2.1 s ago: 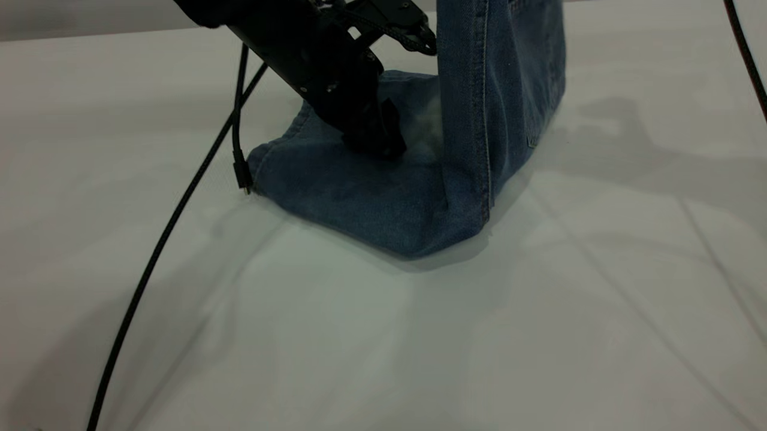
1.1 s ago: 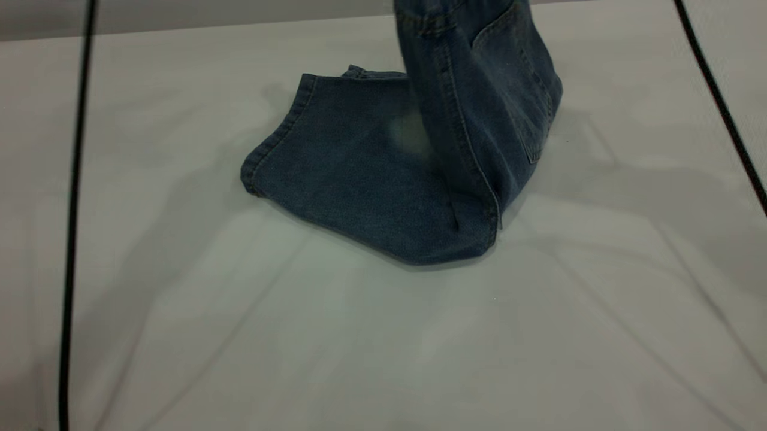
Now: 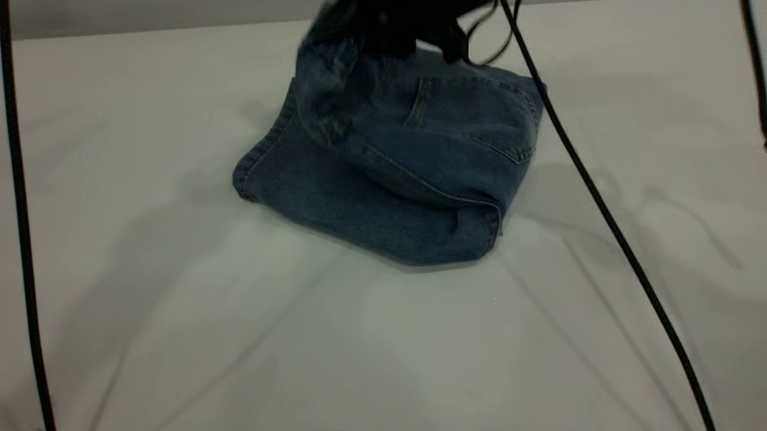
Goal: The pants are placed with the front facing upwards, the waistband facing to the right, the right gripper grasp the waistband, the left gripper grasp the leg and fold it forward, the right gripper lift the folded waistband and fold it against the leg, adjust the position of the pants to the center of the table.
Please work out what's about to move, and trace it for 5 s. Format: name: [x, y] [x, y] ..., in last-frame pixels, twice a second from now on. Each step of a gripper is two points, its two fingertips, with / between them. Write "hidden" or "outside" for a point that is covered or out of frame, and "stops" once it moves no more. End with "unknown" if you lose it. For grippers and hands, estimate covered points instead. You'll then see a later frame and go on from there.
robot's right gripper: [370, 32]/[374, 36] [355, 31]/[375, 48] outside/[343, 32] outside [433, 48]/[479, 58] [364, 61]/[408, 76] [372, 93]/[411, 100] [376, 129]/[415, 128] [403, 147]/[442, 141] [394, 169]/[435, 161] [349, 109]/[391, 106]

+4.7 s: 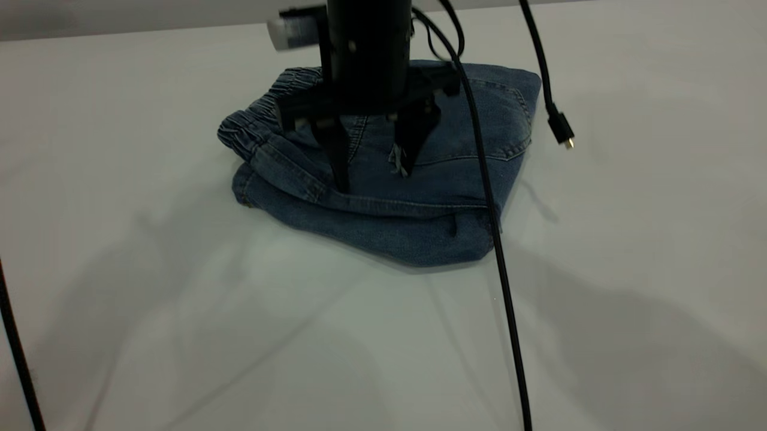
blue denim pants: [393, 157] [393, 157] [393, 157] [396, 159] [403, 167] [407, 179] [401, 184] stops
robot's right gripper: [395, 159]/[436, 151] [341, 117]/[382, 116] [348, 149]/[387, 147] [359, 179]/[397, 172] [384, 212]/[422, 200] [372, 223]/[409, 209] [362, 205]/[397, 192] [345, 122]/[382, 109] outside [457, 34]/[504, 17] [478, 142]/[519, 127]

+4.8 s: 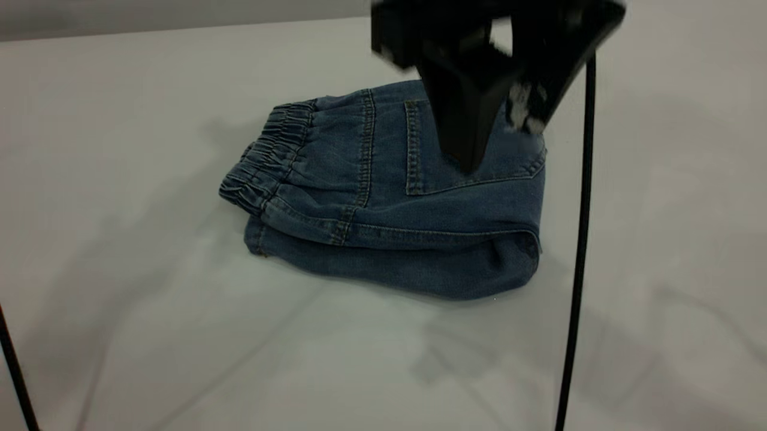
blue denim pants: [398, 186] [398, 186] [398, 186] [420, 197] [447, 210] [454, 213] stops
robot's right gripper: [518, 127]/[561, 108] [379, 134]/[417, 126] [378, 183]/[411, 175] [436, 220]/[467, 205] [469, 214]/[502, 196] outside outside stops

